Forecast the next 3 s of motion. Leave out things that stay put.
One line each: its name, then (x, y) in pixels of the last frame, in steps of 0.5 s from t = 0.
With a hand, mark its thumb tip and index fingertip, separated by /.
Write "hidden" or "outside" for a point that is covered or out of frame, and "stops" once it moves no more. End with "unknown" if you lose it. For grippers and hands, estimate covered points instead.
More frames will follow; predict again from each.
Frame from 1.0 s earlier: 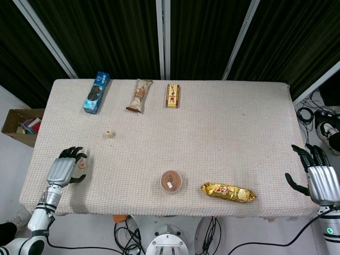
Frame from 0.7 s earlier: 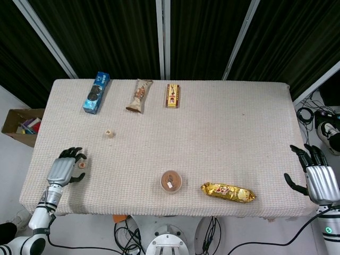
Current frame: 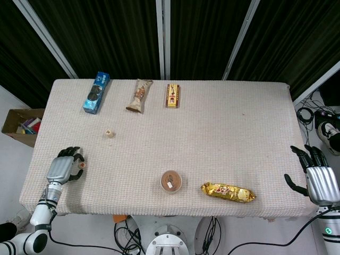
round wooden chess piece with red character: (82, 165) (82, 155) (102, 132) (107, 132) stops
left robot hand: (82, 170)/(83, 161) (82, 158)/(83, 151) (101, 137)/(103, 129) (106, 135)/(108, 128) (107, 135)/(108, 128) (106, 134)/(109, 128) (97, 133)/(98, 122)
right robot hand: (285, 175)/(291, 147) (285, 175)/(291, 146) (286, 175)/(293, 147) (288, 175)/(294, 147) (289, 175)/(295, 147) (289, 175)/(296, 148) (292, 175)/(299, 147)

